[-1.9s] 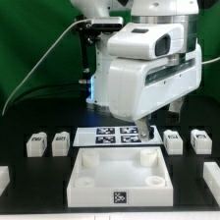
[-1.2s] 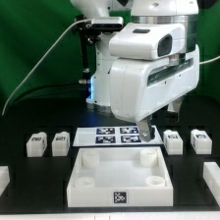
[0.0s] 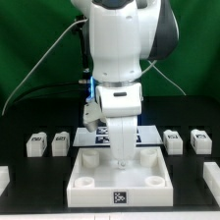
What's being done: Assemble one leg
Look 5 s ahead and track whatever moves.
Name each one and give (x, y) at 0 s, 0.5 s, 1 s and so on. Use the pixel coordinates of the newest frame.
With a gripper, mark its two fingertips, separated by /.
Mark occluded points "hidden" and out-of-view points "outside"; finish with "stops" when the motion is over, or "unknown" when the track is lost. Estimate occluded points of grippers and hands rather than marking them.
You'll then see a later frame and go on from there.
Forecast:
white square tabletop: (120, 178) (120, 178) (120, 179) (125, 180) (153, 187) (165, 191) stops
gripper: (122, 165)/(119, 148) (123, 162)/(123, 152) (122, 158)/(122, 156) (122, 158)/(122, 156) (144, 166)/(144, 164) (164, 172)/(163, 170) (165, 176)/(163, 168) (166, 181)/(161, 164) (166, 182)/(161, 163) (168, 159)/(170, 144) (198, 137)/outside

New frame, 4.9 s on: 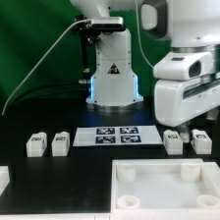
white table leg with tags: (201, 142) (201, 142) (201, 142) (201, 142) (201, 142) (203, 141) (205, 141) (205, 137) (204, 125) (200, 102) (195, 108)
gripper: (191, 140)/(210, 129) (199, 135)/outside (189, 132)/outside (194, 131)/outside (193, 139)/outside (196, 143)/outside (202, 142)/(215, 140) (202, 142)/(215, 140) (200, 129)/(215, 126) (197, 99)/(214, 96) (173, 86)/(192, 83)

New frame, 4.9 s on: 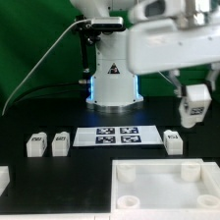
white table leg with tags: (195, 105) (198, 122) (201, 139) (203, 155) (208, 167) (210, 175) (209, 177) stops
gripper: (185, 95)/(203, 92) (176, 76)/(198, 73) (185, 86)/(206, 84) (191, 138)/(213, 135) (197, 152)/(218, 149) (198, 161)/(218, 158) (197, 162)/(218, 159) (185, 165)/outside (184, 165)/outside (187, 166)/outside (187, 166)/outside

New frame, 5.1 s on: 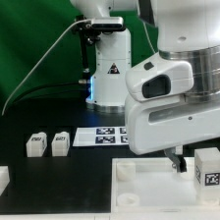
gripper: (187, 169)/outside (189, 172)/outside (196, 171)/(218, 168) (198, 166)/(215, 172) (195, 163)/(218, 176) (193, 166)/outside (193, 168)/outside (202, 167)/outside (206, 166)/outside (213, 165)/outside (195, 168)/outside

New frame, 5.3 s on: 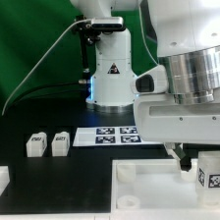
white table leg with tags: (210, 179) (210, 179) (209, 179) (209, 180) (209, 180) (208, 180) (205, 180) (206, 181) (208, 181) (209, 181) (209, 181)
gripper: (190, 170)/outside (193, 172)/outside (200, 171)/outside (208, 170)/(216, 178) (200, 165)/outside (190, 167)/outside (177, 176)/outside (190, 172)/(213, 171) (201, 169)/(215, 176) (205, 168)/(212, 177) (196, 166)/outside

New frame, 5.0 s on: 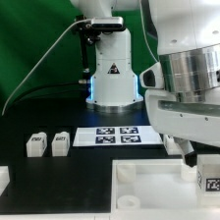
white square tabletop: (166, 191) (166, 191) (166, 191) (166, 191) (166, 191) (166, 191) (166, 191) (165, 190) (164, 190) (162, 190) (160, 189)
white table leg with tags: (209, 181) (209, 181) (209, 181) (209, 182) (210, 182) (210, 182) (209, 182) (207, 182) (206, 181) (205, 182) (203, 182)
gripper: (196, 166)/outside (185, 173)/outside (195, 172)/outside (200, 171)/(216, 177) (209, 169)/(210, 179) (200, 170)/outside (190, 171)/outside (198, 173)/outside (203, 171)/(218, 178) (216, 171)/(215, 184) (217, 165)/(216, 186)

